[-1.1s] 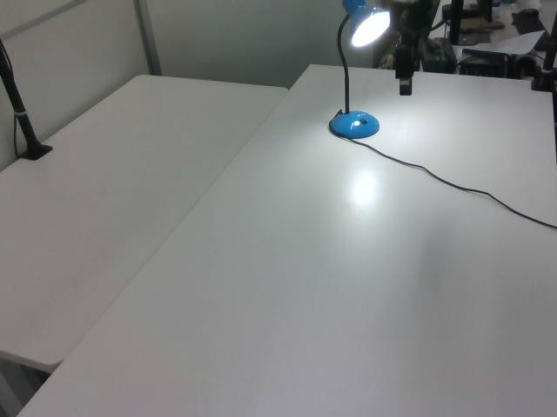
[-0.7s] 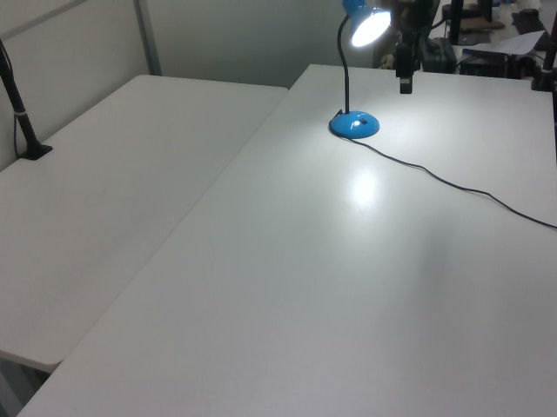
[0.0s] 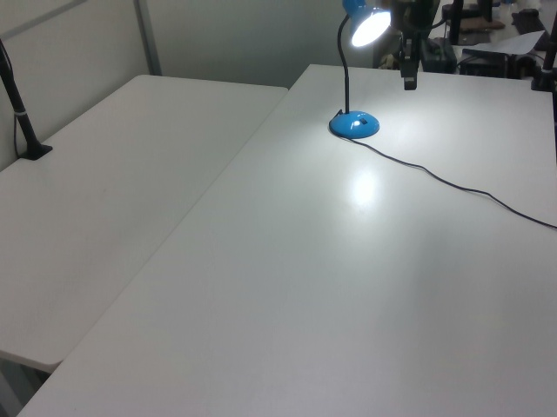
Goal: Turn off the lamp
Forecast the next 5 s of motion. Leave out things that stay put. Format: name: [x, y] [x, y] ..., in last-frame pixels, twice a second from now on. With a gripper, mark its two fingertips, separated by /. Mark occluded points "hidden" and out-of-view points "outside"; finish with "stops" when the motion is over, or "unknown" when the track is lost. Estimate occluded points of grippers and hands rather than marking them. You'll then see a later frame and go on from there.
gripper: [411, 88]/[410, 90] [406, 79]/[405, 80] [393, 71]/[393, 71] [377, 100]/[377, 100] [366, 114]/[366, 114] [365, 117]/[365, 117] [367, 122]/[367, 122] [368, 123]/[368, 123] [364, 128]/[363, 128] [372, 111]/[371, 112] [395, 84]/[391, 92]

